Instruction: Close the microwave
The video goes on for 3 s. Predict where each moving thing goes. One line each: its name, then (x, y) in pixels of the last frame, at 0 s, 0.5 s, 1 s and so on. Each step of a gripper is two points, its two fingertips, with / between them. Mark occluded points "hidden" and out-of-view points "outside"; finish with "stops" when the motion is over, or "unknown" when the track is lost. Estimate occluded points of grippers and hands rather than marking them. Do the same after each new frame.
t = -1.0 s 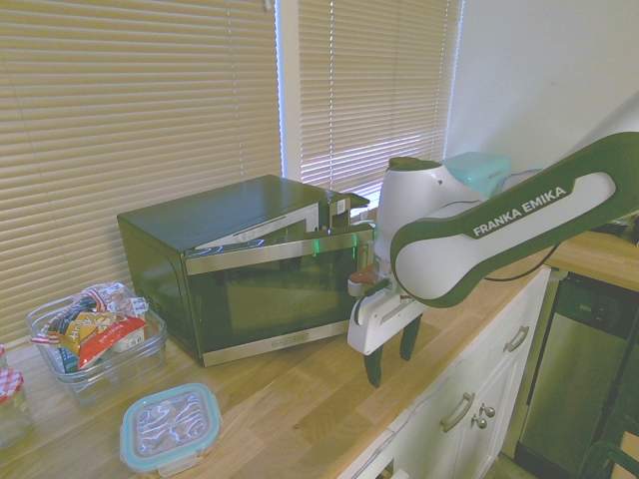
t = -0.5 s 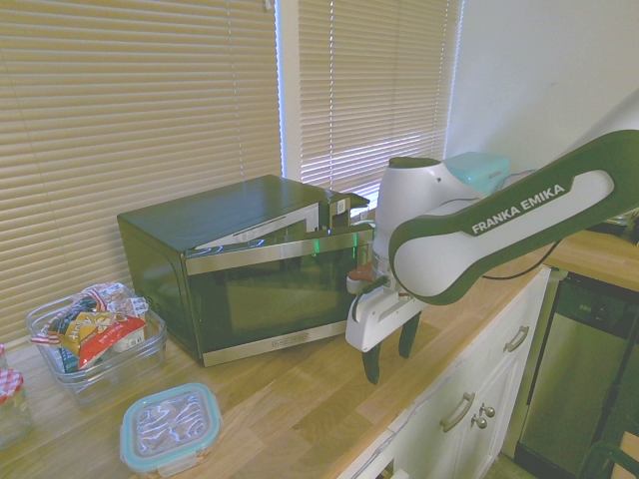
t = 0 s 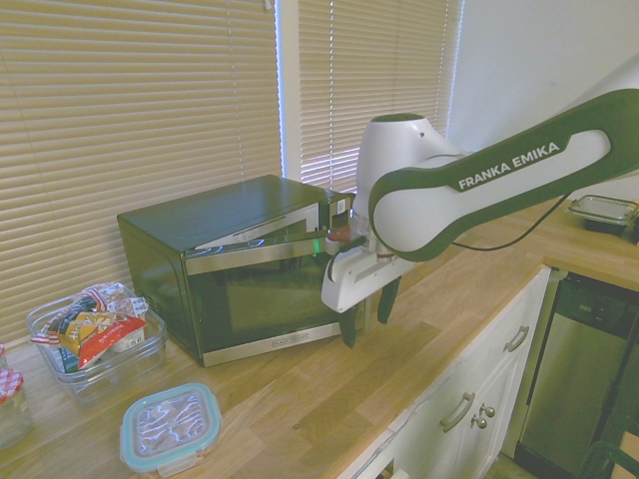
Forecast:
black microwave door: (281, 294) (281, 294) (275, 290) (267, 284) (262, 280) stops
gripper: (379, 317)/(349, 338) (354, 292)/(322, 310) (341, 268)/(309, 283) (324, 245)/(293, 257) (311, 233)/(281, 245) (320, 245)/(291, 258) (335, 254)/(307, 269)

